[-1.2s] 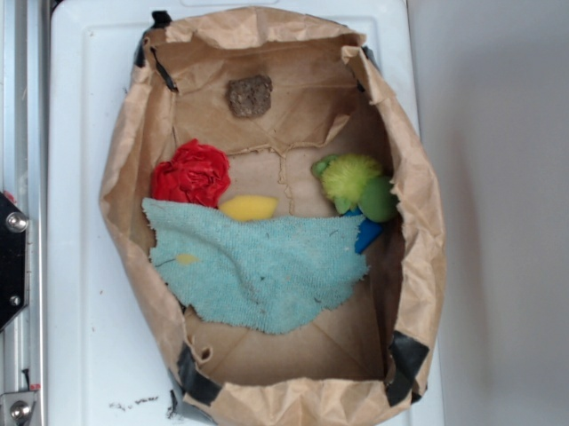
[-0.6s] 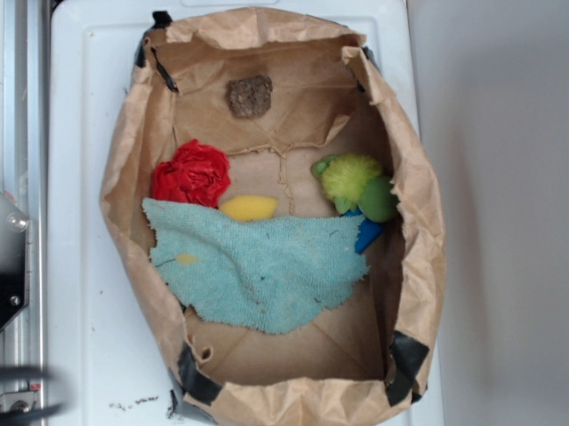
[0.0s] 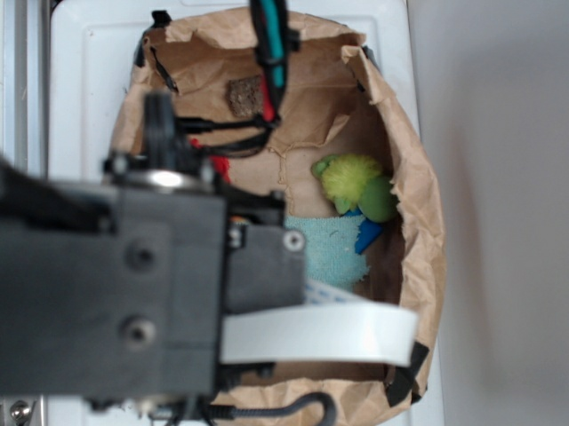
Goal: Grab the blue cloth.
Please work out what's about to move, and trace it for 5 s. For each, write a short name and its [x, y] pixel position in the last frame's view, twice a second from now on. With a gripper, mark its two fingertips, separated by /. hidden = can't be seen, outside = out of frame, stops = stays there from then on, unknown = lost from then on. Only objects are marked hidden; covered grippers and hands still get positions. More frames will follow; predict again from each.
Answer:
black robot gripper: [169, 235]/[164, 342] [256, 182]/[248, 297] [293, 186]/[284, 297] [292, 198]/[283, 303] [289, 211]/[280, 312] [298, 216]/[289, 312] [321, 220]/[313, 308] [333, 229]/[325, 311] [333, 236]/[322, 312] [322, 248]/[314, 296] [318, 260]/[314, 283]

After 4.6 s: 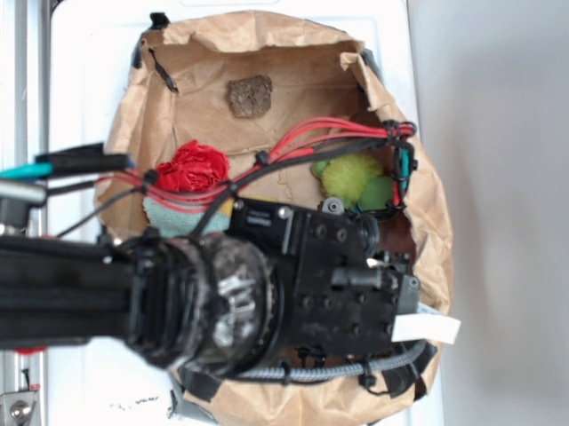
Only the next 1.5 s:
light blue cloth: [256, 264] [255, 264] [263, 255] [271, 239]
black robot gripper: [320, 250]/[313, 293] [317, 262]/[314, 281] [327, 243]/[325, 259] [333, 210]/[331, 227]

